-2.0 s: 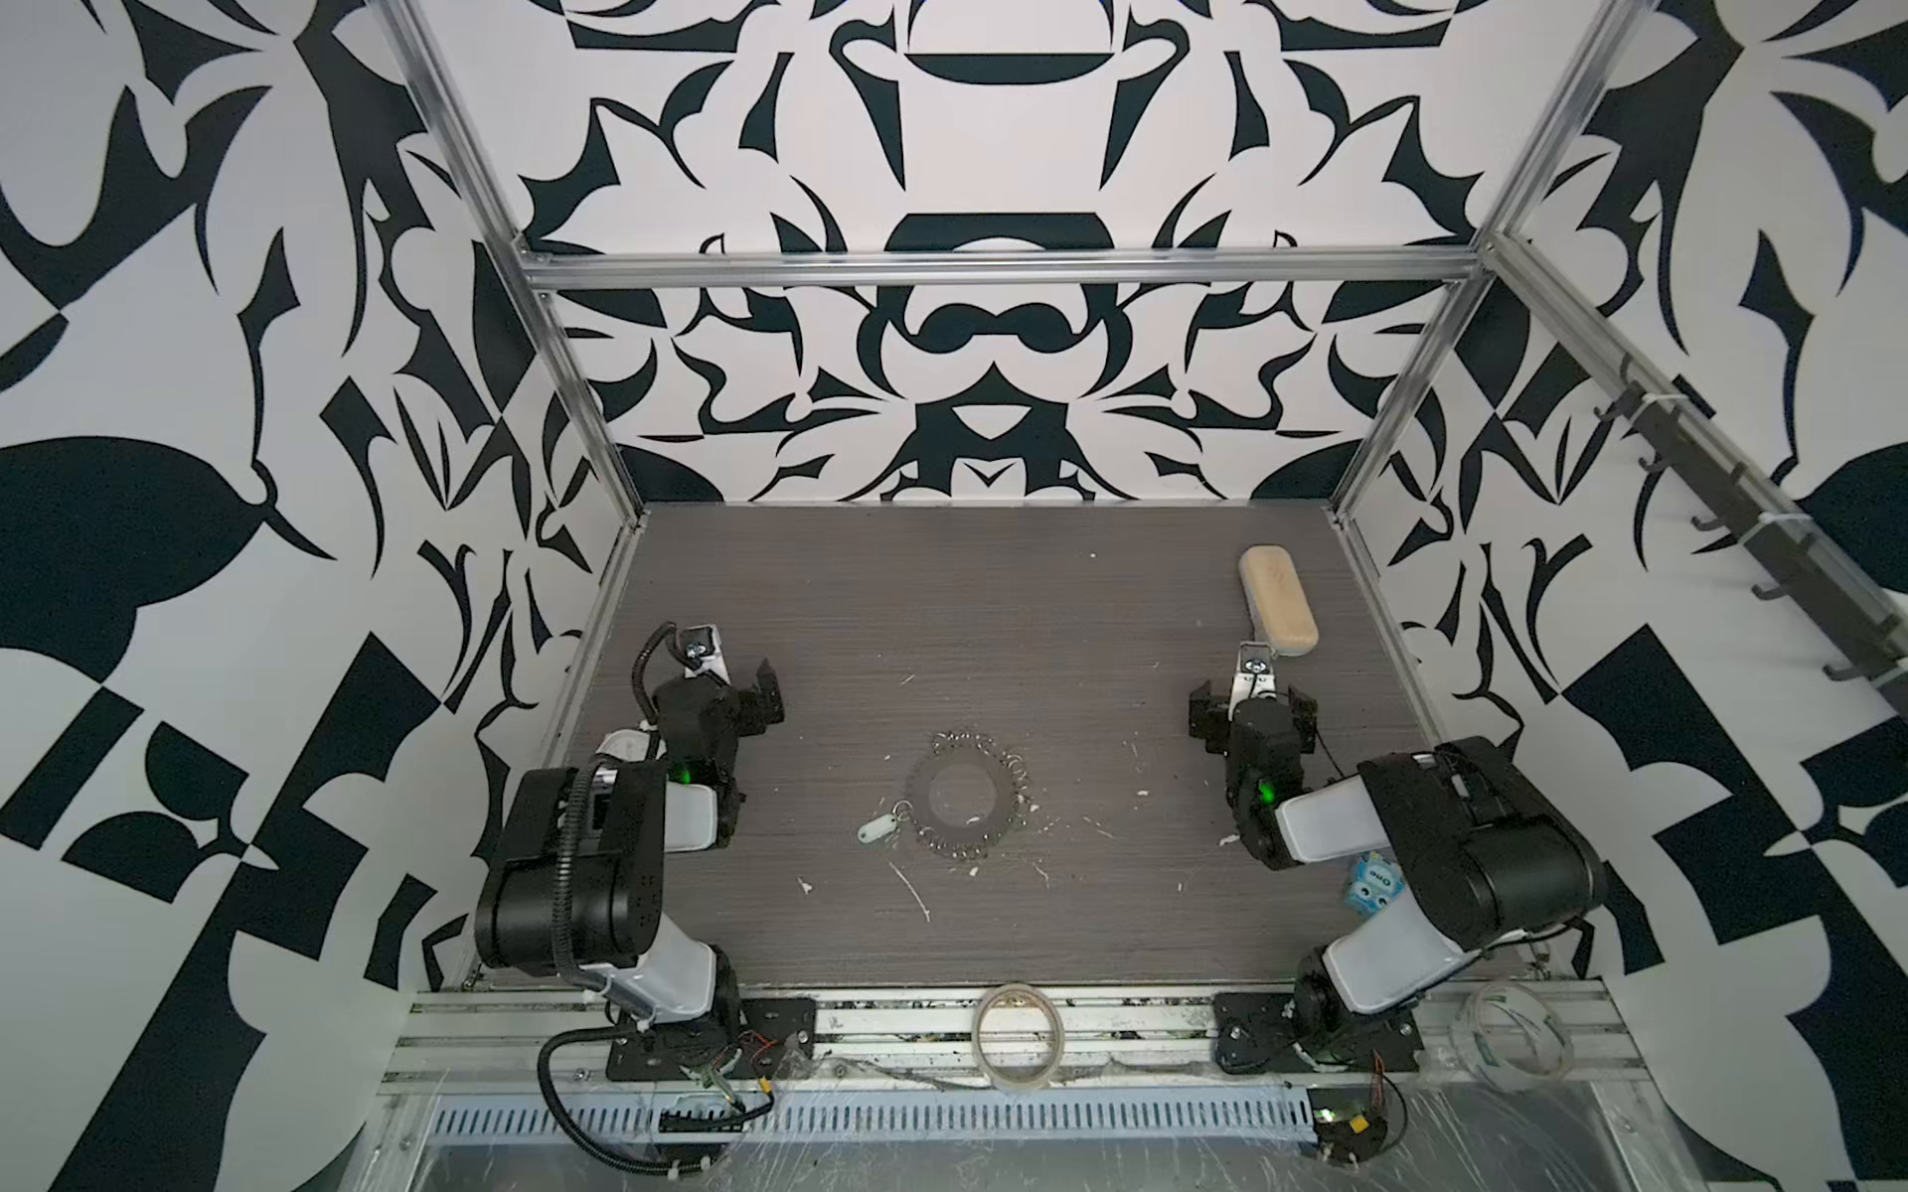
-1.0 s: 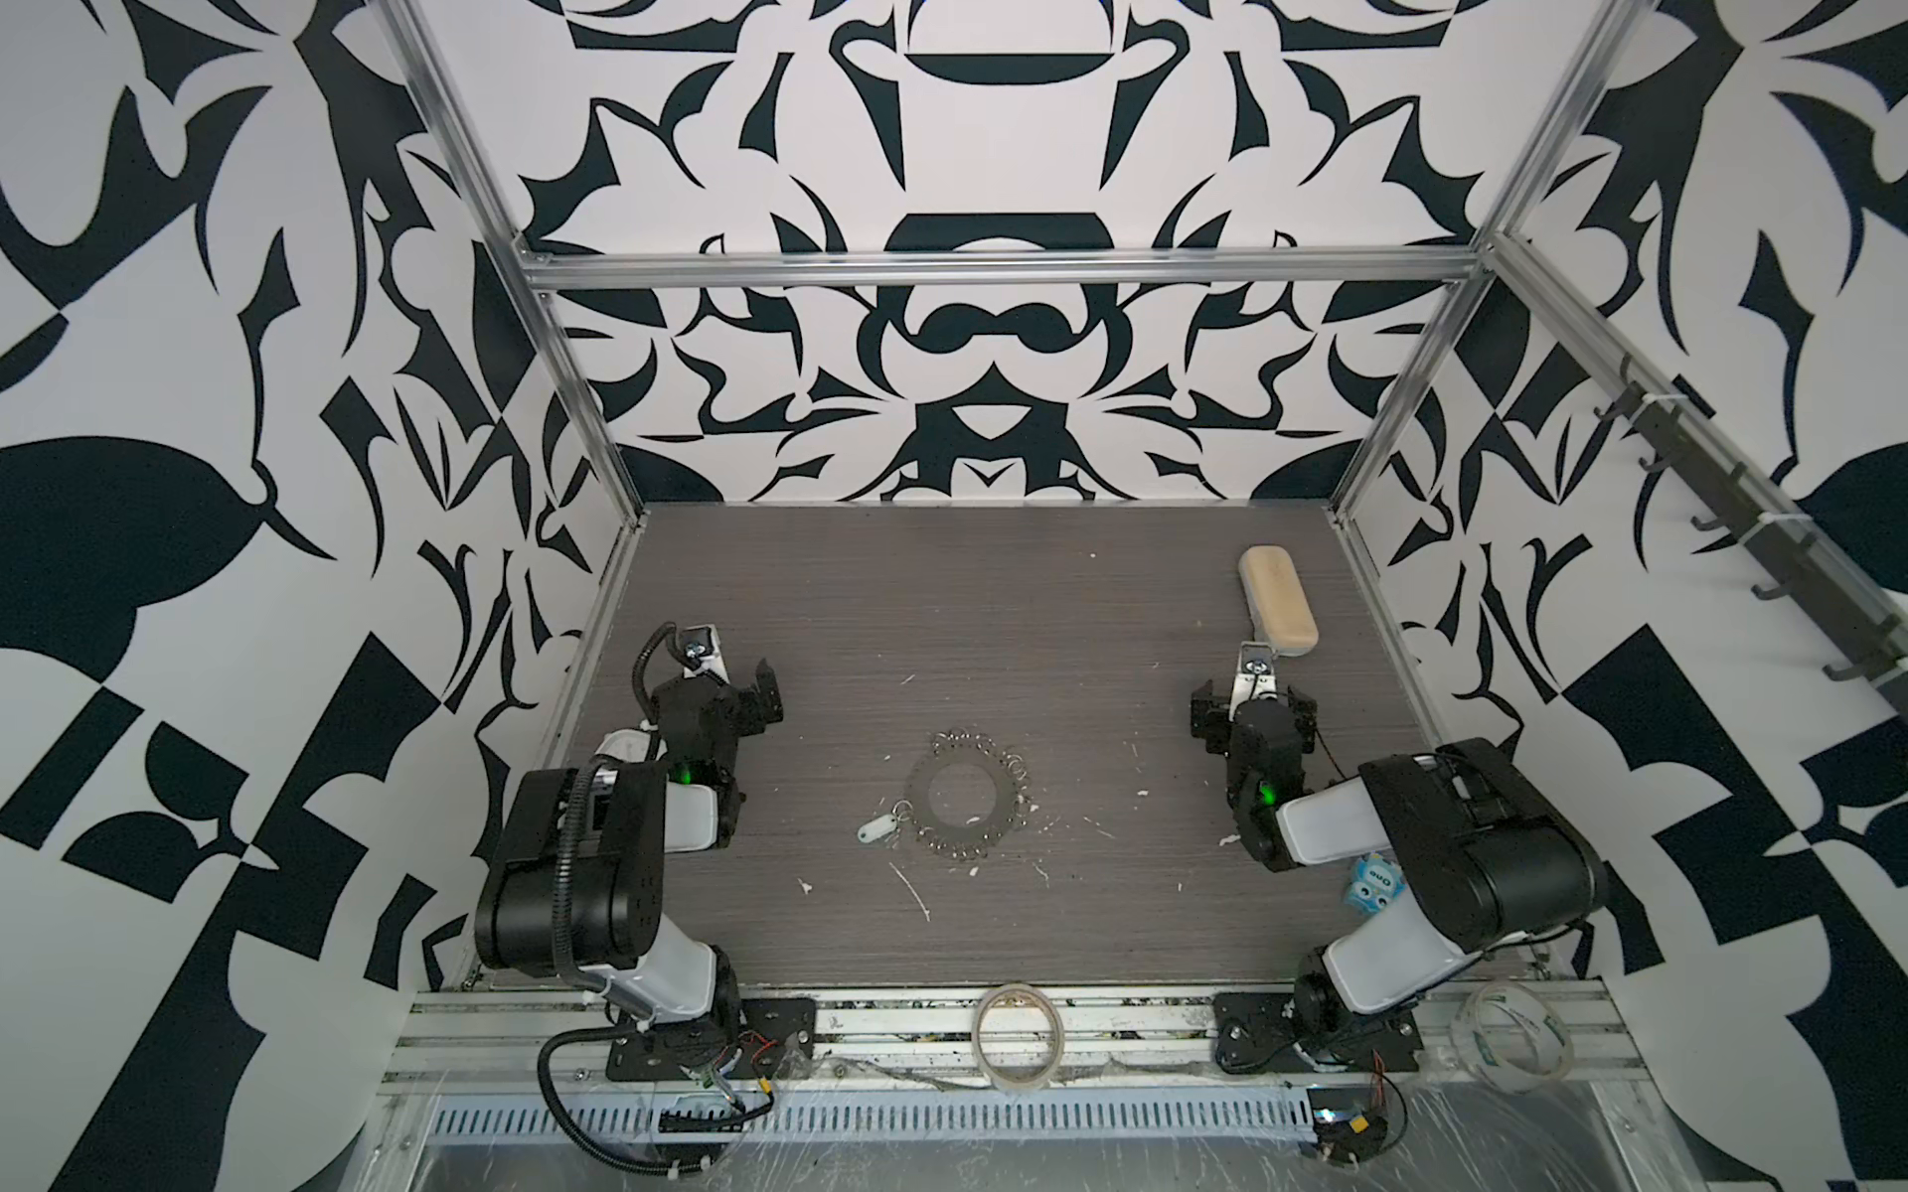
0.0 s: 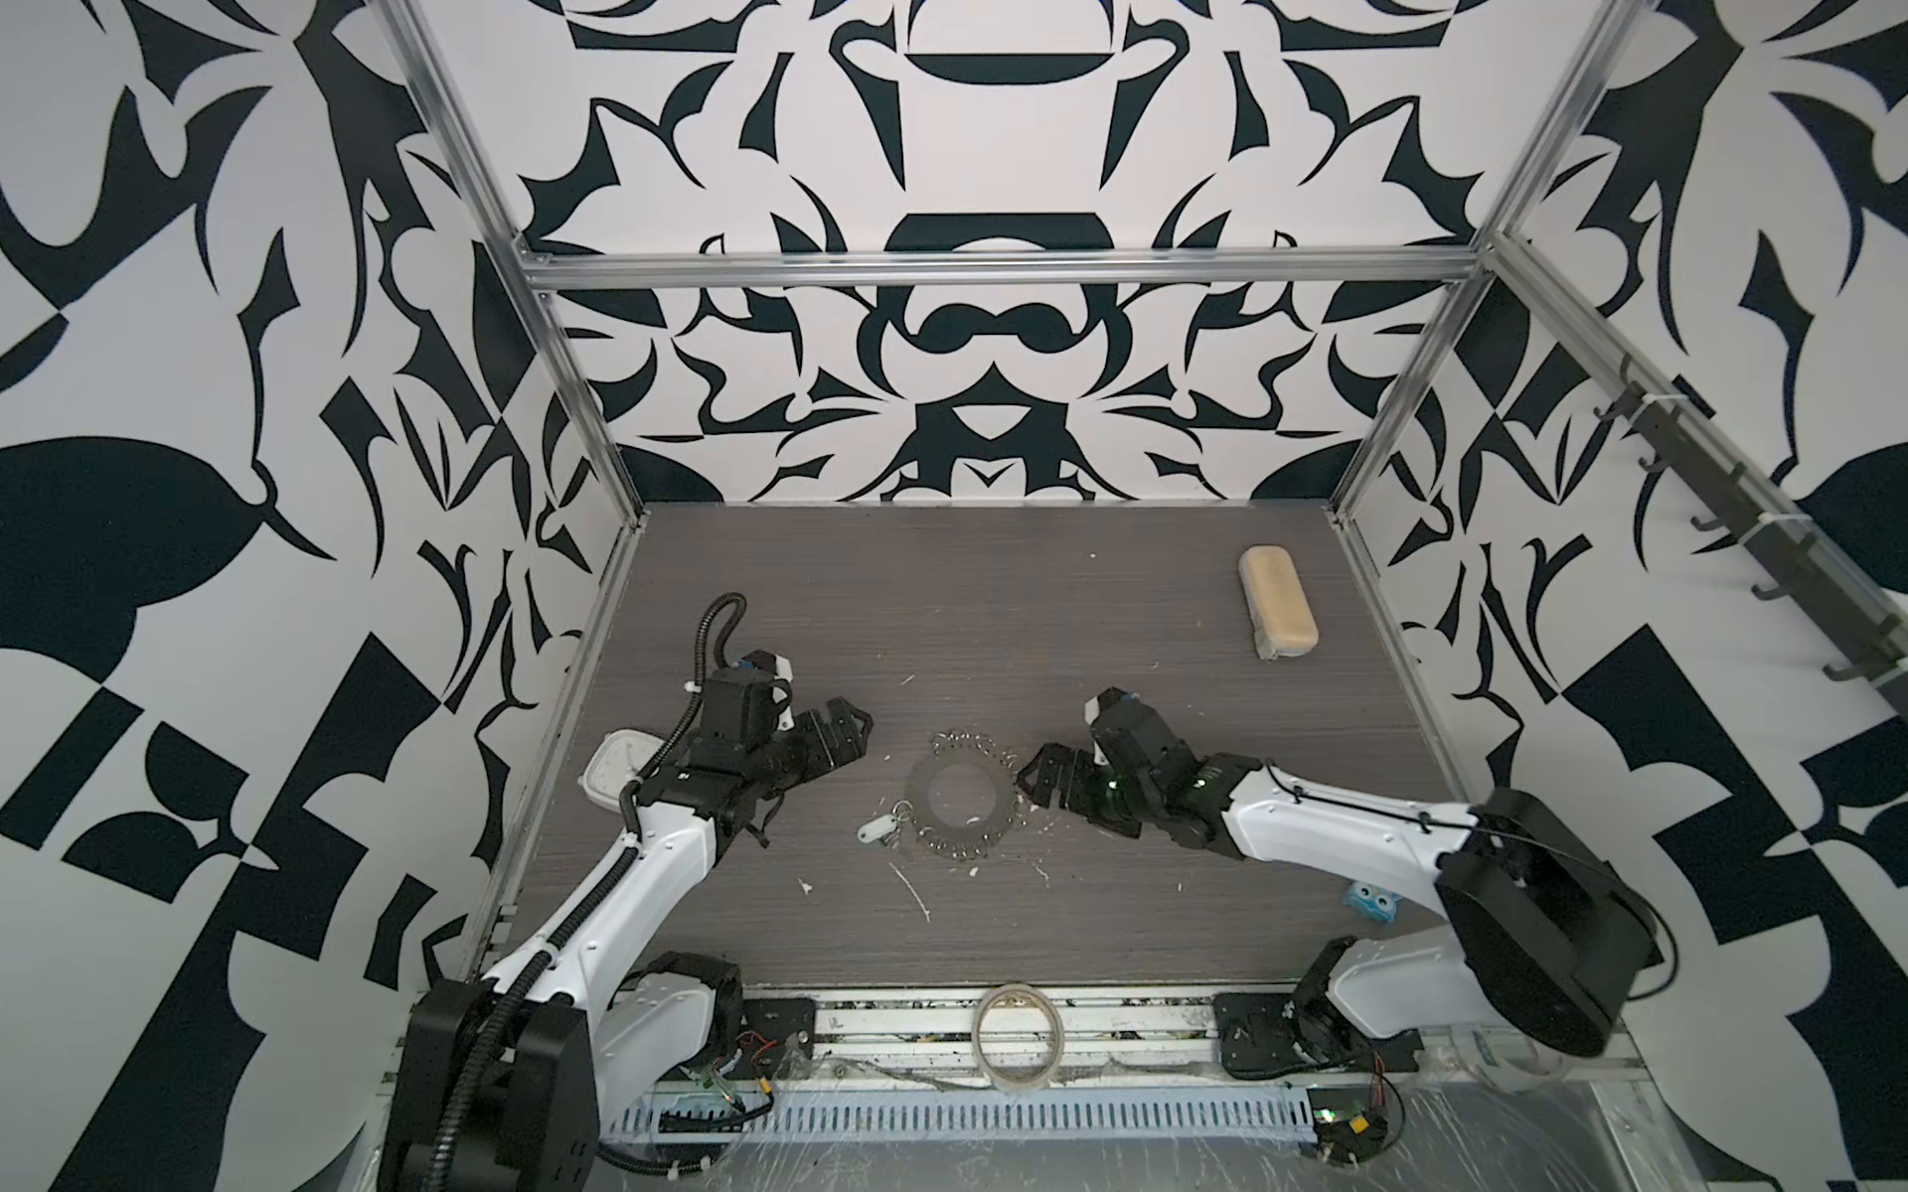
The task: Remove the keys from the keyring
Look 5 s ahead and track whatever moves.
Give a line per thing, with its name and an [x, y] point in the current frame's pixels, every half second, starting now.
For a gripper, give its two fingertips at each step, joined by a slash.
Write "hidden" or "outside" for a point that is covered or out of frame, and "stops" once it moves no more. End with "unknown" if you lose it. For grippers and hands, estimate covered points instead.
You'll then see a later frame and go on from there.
large metal keyring with small rings: [963, 793] [911, 795] [891, 793] [915, 776] [946, 768] [944, 762] [913, 759] [884, 755] [890, 754] [938, 761] [969, 766]
key with pale tag: [877, 828] [854, 841] [842, 850] [888, 855] [962, 849] [954, 844] [939, 833] [920, 825] [919, 826] [965, 828] [999, 828]
robot's left gripper: [810, 749]/[869, 720] [826, 772]/[883, 739] [822, 817]/[879, 779] [881, 830]/[940, 797] [951, 792]/[1015, 771] [884, 760]/[950, 739] [848, 781]/[913, 756] [799, 791]/[865, 760] [817, 756]/[876, 725] [902, 787]/[962, 762] [889, 792]/[954, 768]
robot's right gripper: [1023, 776]/[1084, 800] [932, 747]/[982, 775] [919, 713]/[963, 744] [992, 677]/[1037, 707] [1062, 678]/[1107, 712] [1004, 737]/[1050, 769] [910, 720]/[947, 749] [907, 710]/[943, 740] [961, 674]/[999, 702] [1033, 673]/[1078, 698] [1043, 780]/[1107, 772]

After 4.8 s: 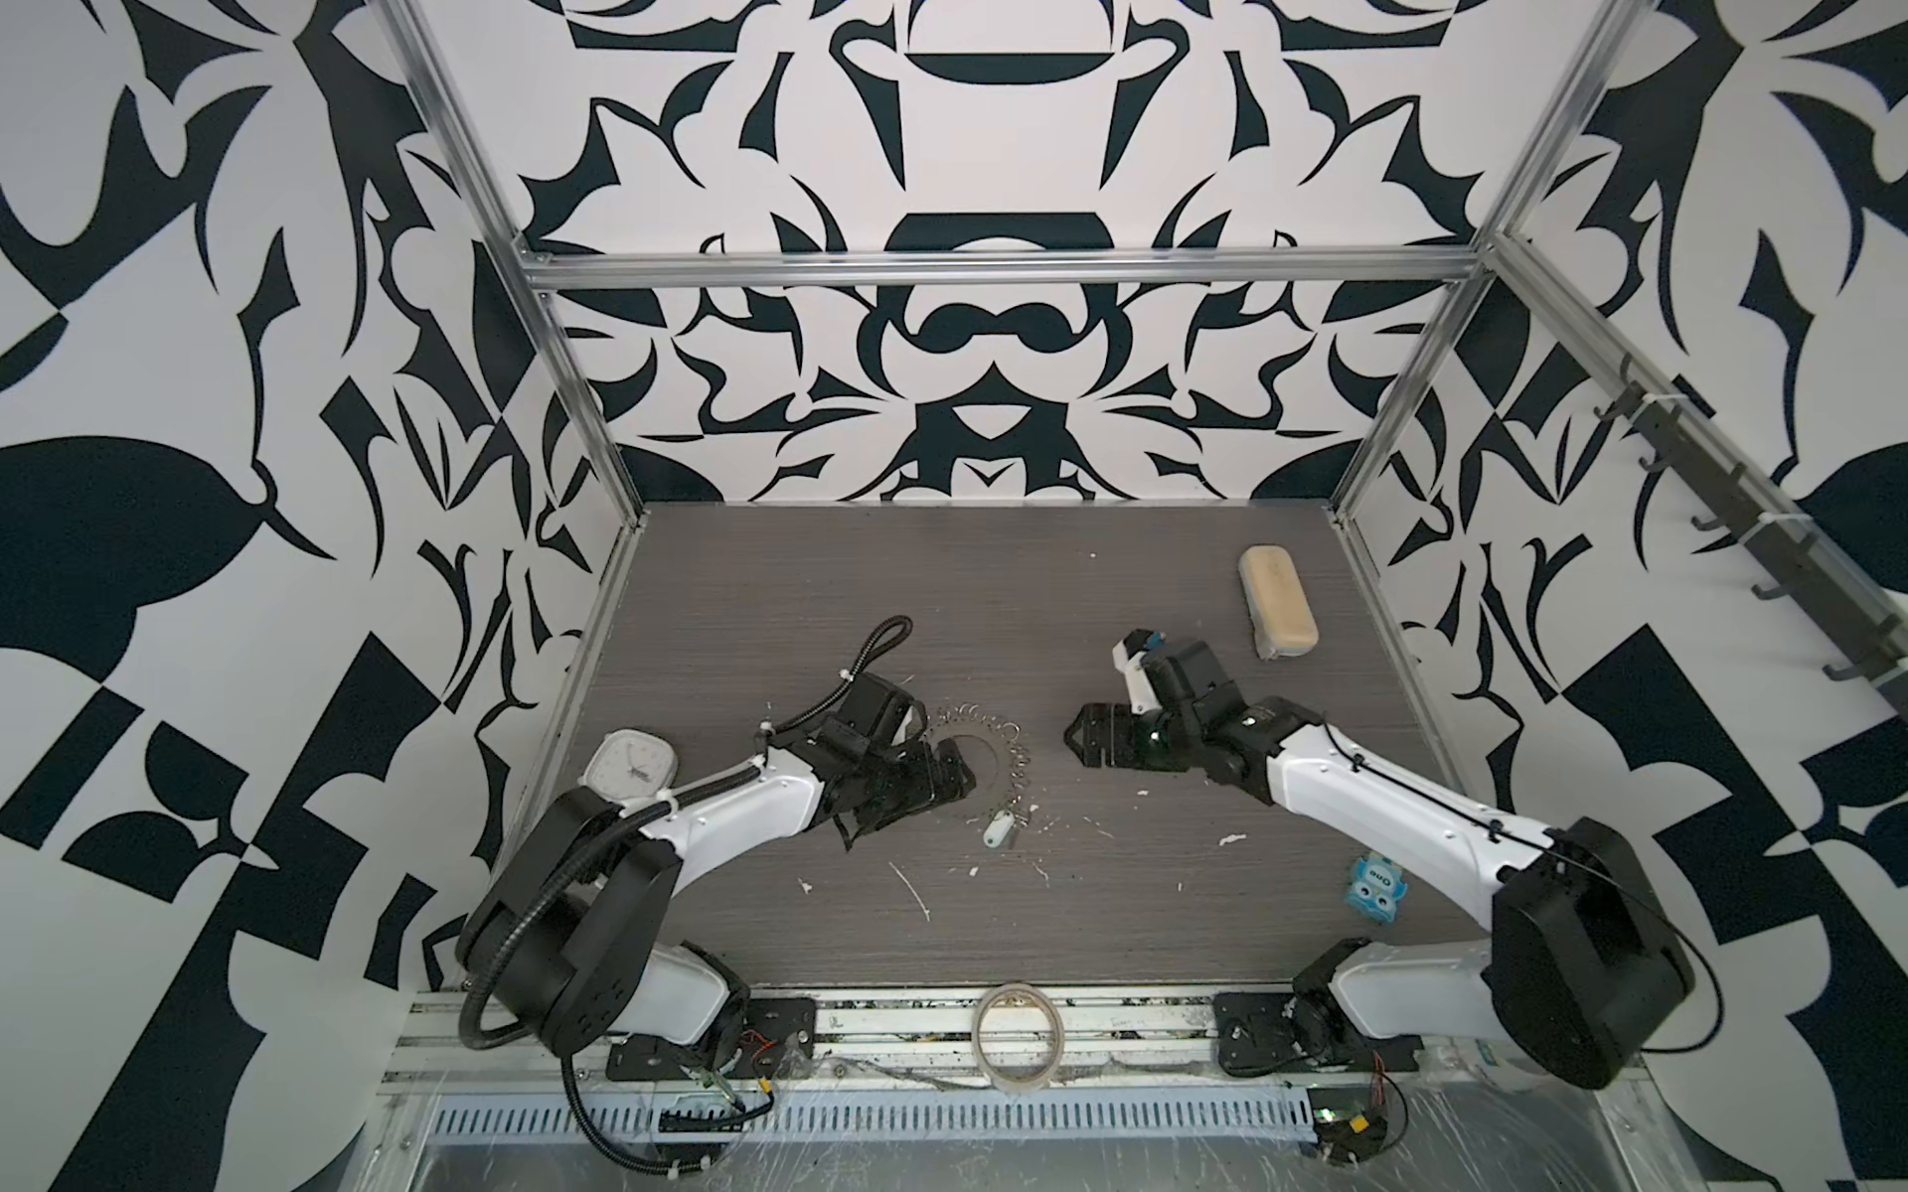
robot's left gripper: [909, 805]/[972, 781] [857, 776]/[923, 749] stops
robot's right gripper: [1066, 737]/[1123, 740] [1019, 831]/[1087, 808] [987, 833]/[1056, 802] [1015, 832]/[1085, 803] [1051, 827]/[1124, 807] [1042, 821]/[1113, 804] [1039, 805]/[1110, 793] [1051, 804]/[1123, 795] [1048, 823]/[1104, 804] [1021, 823]/[1040, 810] [1011, 817]/[1030, 803]

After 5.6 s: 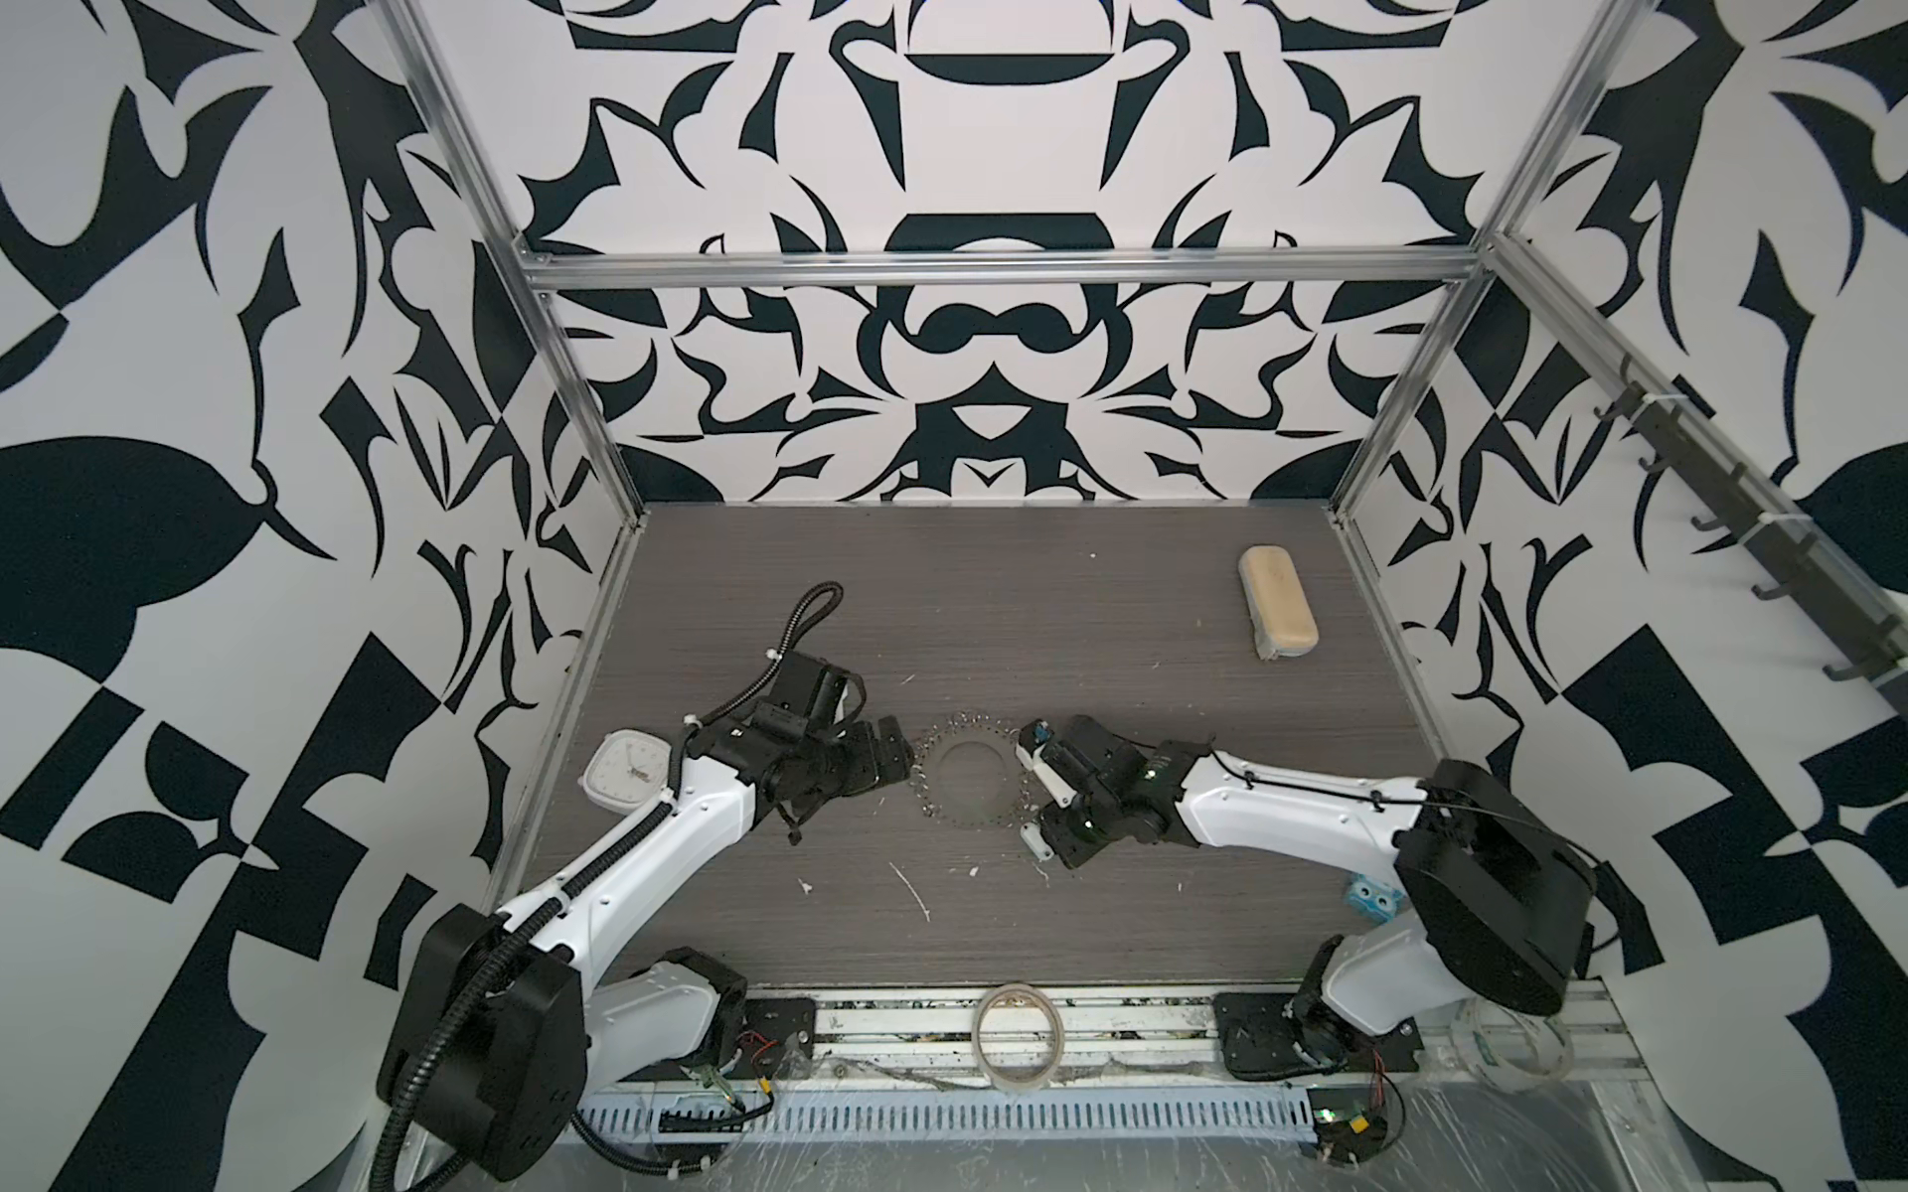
key with pale tag: [1037, 840] [1037, 840] [1037, 840] [1037, 840] [1037, 840] [1037, 840] [1037, 840] [1037, 840] [1037, 840] [1029, 825] [1035, 781]
robot's left gripper: [842, 781]/[911, 756] [876, 772]/[937, 767] [965, 720]/[987, 760] [1008, 765]/[1005, 787] [1015, 786]/[1008, 805] [1015, 789]/[1008, 808] [1019, 787]/[1013, 805] [1019, 797]/[1016, 807] [1018, 804]/[1017, 808] [1016, 794]/[1016, 795] [1029, 763]/[1029, 764]
robot's right gripper: [1046, 835]/[1065, 821] [1032, 830]/[1049, 814] [1070, 753]/[1092, 739] [1109, 727]/[1135, 714] [1108, 735]/[1133, 723] [1108, 734]/[1133, 721] [1108, 732]/[1133, 720] [1108, 732]/[1133, 720] [1108, 734]/[1133, 722] [1108, 733]/[1133, 721] [1094, 749]/[1112, 727]

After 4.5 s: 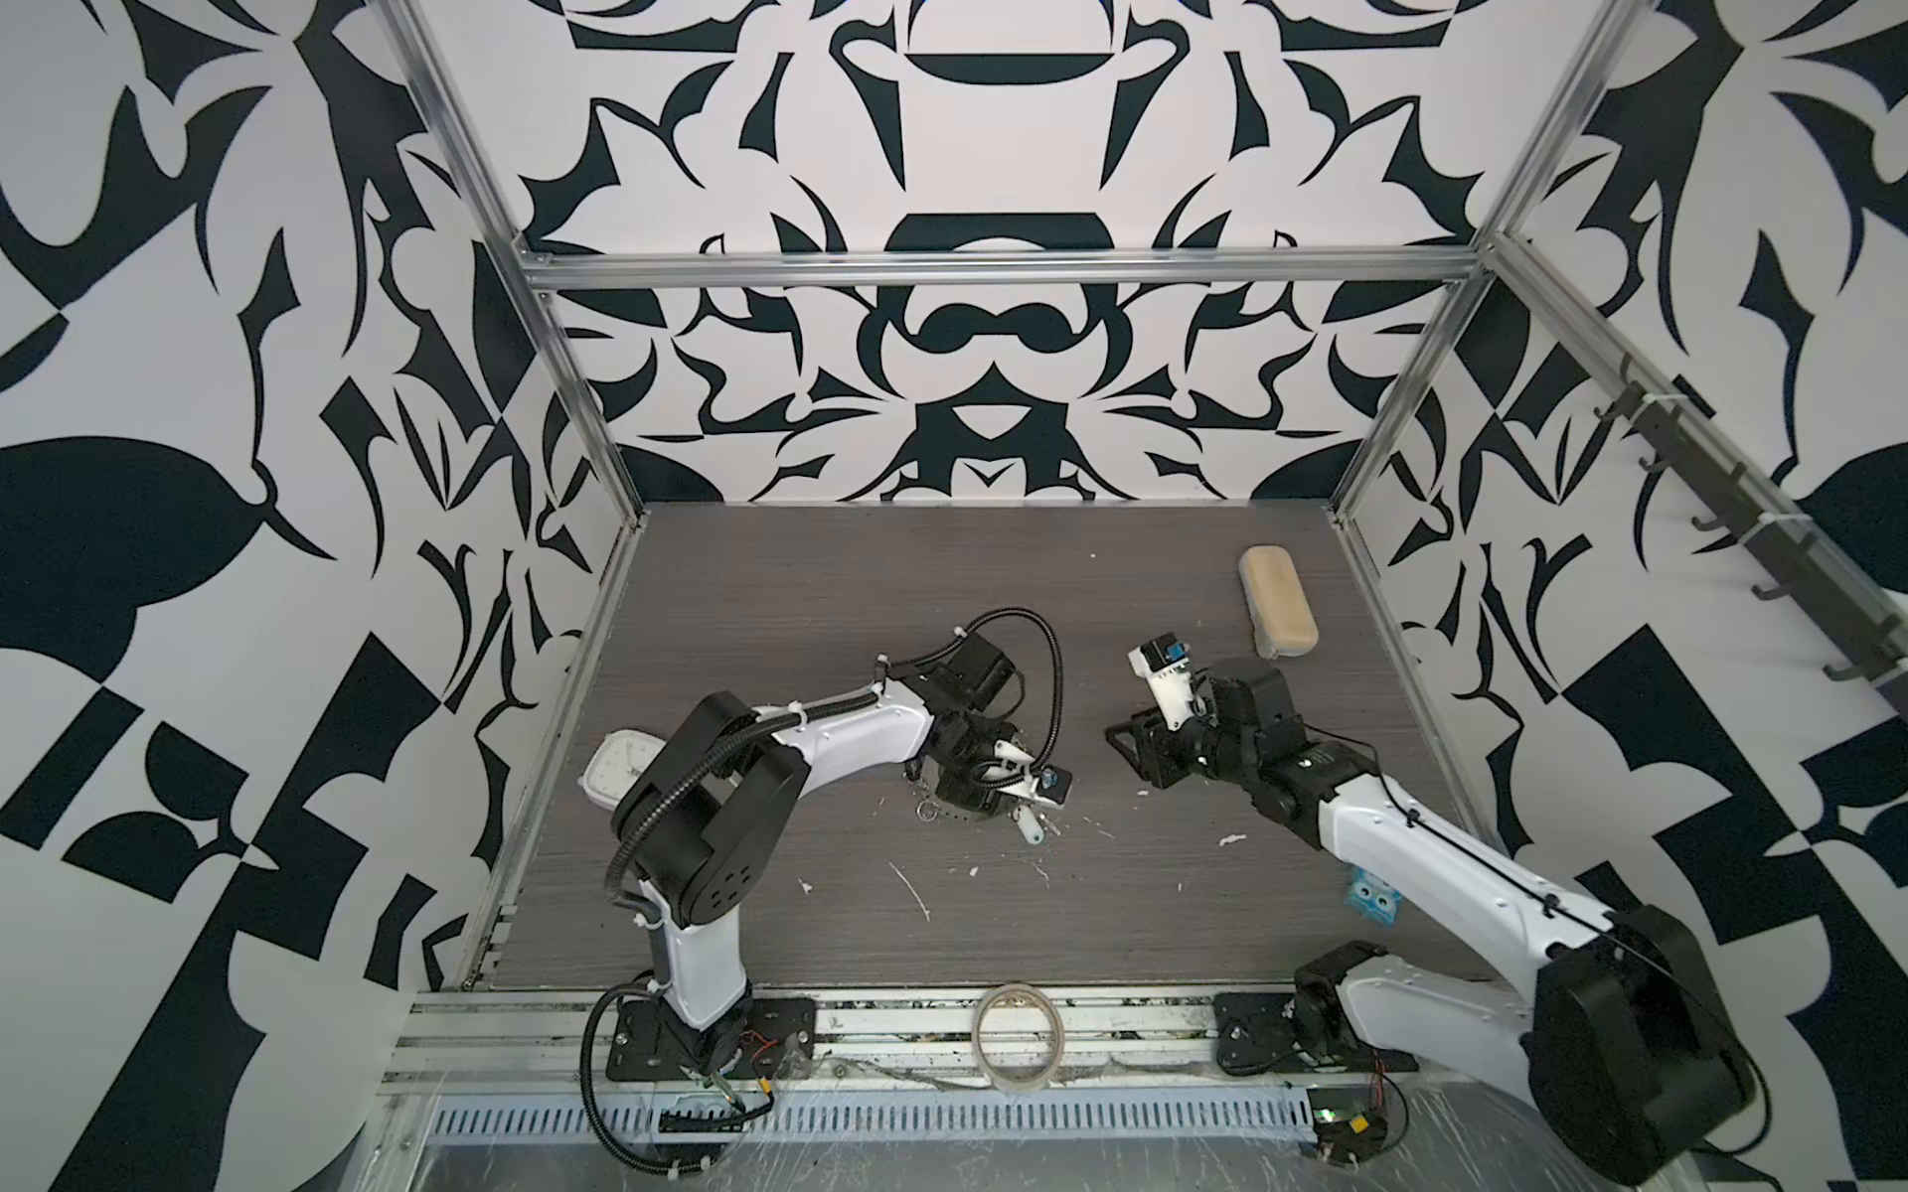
large metal keyring with small rings: [972, 769] [987, 766] [987, 751] [1027, 767] [1035, 767] [1008, 761] [995, 762] [1009, 768] stops
key with pale tag: [1029, 825] [1035, 781] [1027, 751] [1037, 743] [1036, 735] [1027, 733] [1026, 733] [1028, 731] [1031, 730] [1048, 732] [1054, 727]
robot's left gripper: [1016, 794]/[1016, 795] [1029, 763]/[1029, 763] [1029, 728]/[1029, 729] [1021, 716]/[1021, 717] stops
robot's right gripper: [1108, 733]/[1133, 721] [1094, 749]/[1112, 727] [1075, 771]/[1084, 735] [1051, 776]/[1058, 748] [1050, 750]/[1057, 727] [1047, 745]/[1060, 710] [1043, 730]/[1051, 708] [1045, 739]/[1057, 707] [1025, 753]/[1035, 720] [1039, 740]/[1040, 737] [1050, 739]/[1051, 737]

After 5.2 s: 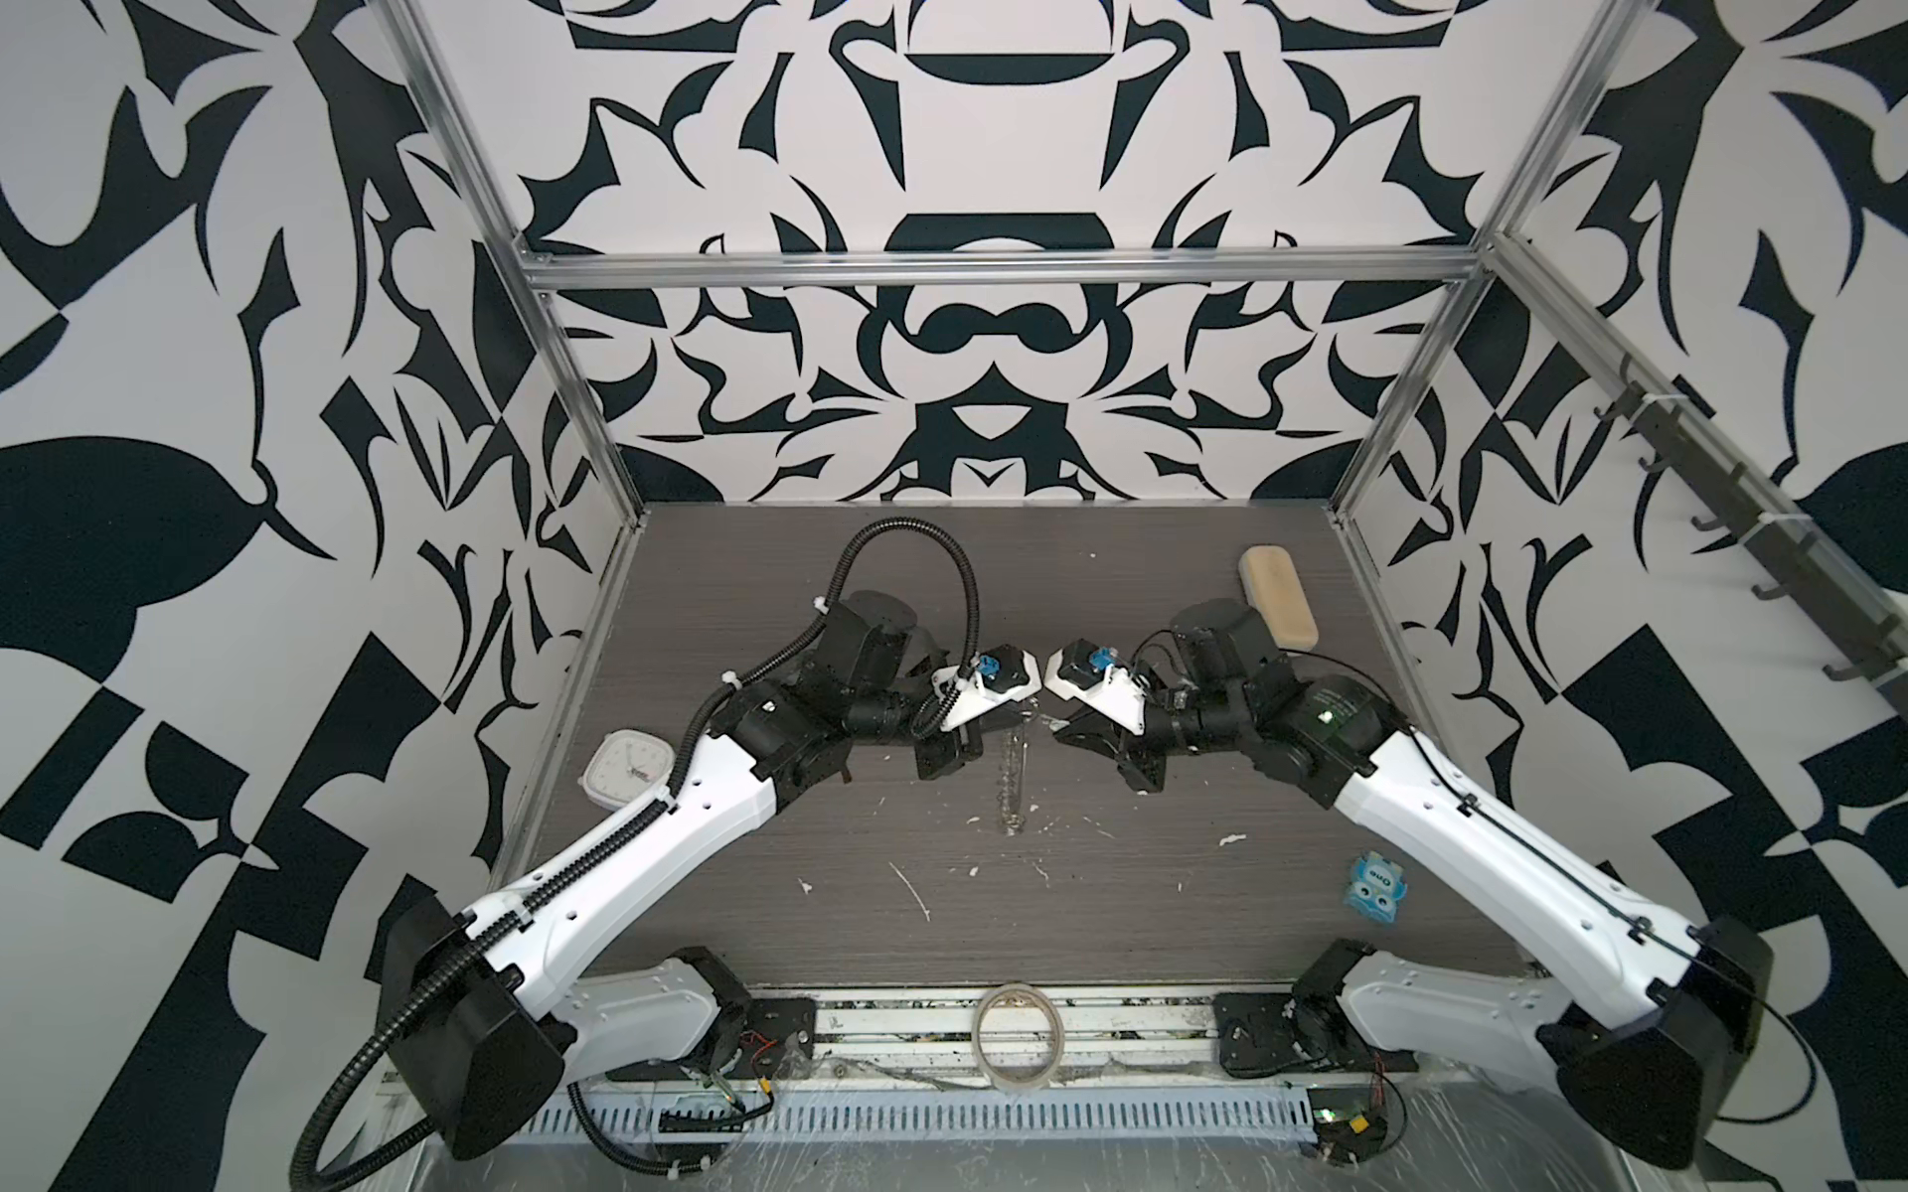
robot's right gripper: [1059, 733]/[1060, 731] [1086, 721]/[1087, 719] [1088, 726]/[1088, 724] [1073, 735]/[1074, 732] [1064, 746]/[1065, 744] [1054, 750]/[1057, 732] [1057, 753]/[1063, 724] [1060, 738]/[1068, 709] [1043, 721]/[1053, 692] [1030, 719]/[1041, 691] [1037, 701]/[1039, 698]

